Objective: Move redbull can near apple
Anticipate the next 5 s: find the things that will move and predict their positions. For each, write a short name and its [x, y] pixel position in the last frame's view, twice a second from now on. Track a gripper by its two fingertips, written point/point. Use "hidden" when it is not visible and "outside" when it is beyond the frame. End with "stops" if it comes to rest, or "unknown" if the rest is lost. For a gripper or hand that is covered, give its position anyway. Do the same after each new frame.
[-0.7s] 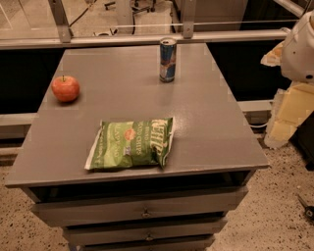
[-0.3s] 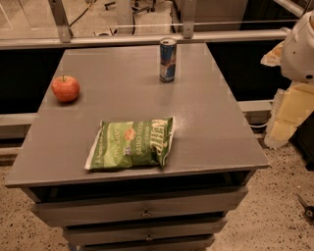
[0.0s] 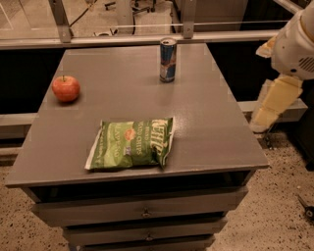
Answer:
Red Bull can: [168, 60] [168, 60] [168, 60] [168, 60] [168, 60] [168, 60] [168, 55] [168, 50] [146, 55] [114, 62] [93, 66]
robot gripper with yellow fingers: [255, 128]/[258, 52] [227, 103]/[242, 39] [205, 88]/[226, 36] [185, 79]/[209, 37] [165, 70]/[191, 39] [158, 66]/[172, 48] [158, 57]/[166, 45] [158, 50]/[164, 41] [135, 55]/[141, 45] [103, 63]/[109, 52] [82, 68]/[90, 56]

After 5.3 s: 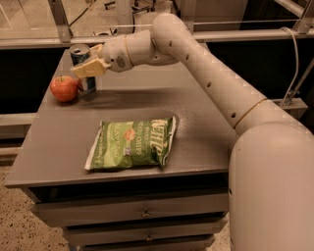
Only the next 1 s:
Red Bull can: [83, 69] [82, 75] [83, 77]
robot gripper with yellow fingers: [72, 71]/[79, 59] [72, 81]/[79, 60] [77, 93]/[84, 51]

